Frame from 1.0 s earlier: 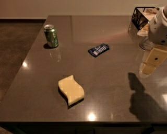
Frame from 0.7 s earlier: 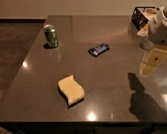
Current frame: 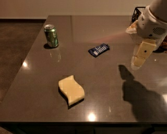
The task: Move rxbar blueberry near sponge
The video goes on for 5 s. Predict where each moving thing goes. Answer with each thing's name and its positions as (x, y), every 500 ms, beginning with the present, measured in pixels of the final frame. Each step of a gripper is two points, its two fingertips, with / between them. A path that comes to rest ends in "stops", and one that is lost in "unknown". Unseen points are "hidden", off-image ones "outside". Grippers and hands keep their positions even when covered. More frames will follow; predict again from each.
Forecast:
blue RXBAR snack bar: (99, 50) (99, 50) (99, 50) (99, 50) (99, 50) (99, 50) (99, 50) (99, 50) (100, 51) (100, 54) (99, 58)
robot gripper: (135, 68)/(127, 31) (126, 61)/(114, 31) (118, 58)/(104, 32) (111, 59)/(97, 36) (108, 59)/(95, 38) (106, 59)/(94, 40) (105, 59)/(93, 42) (102, 56)/(95, 45) (100, 53)/(97, 48) (99, 50)/(97, 48) (98, 53)/(96, 51)

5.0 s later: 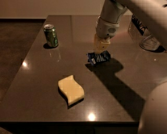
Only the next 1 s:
blue RXBAR snack bar: (99, 58) (95, 67) (92, 76)
robot gripper: (98, 53)/(96, 51) (94, 63)/(92, 60) (91, 71)/(89, 68)

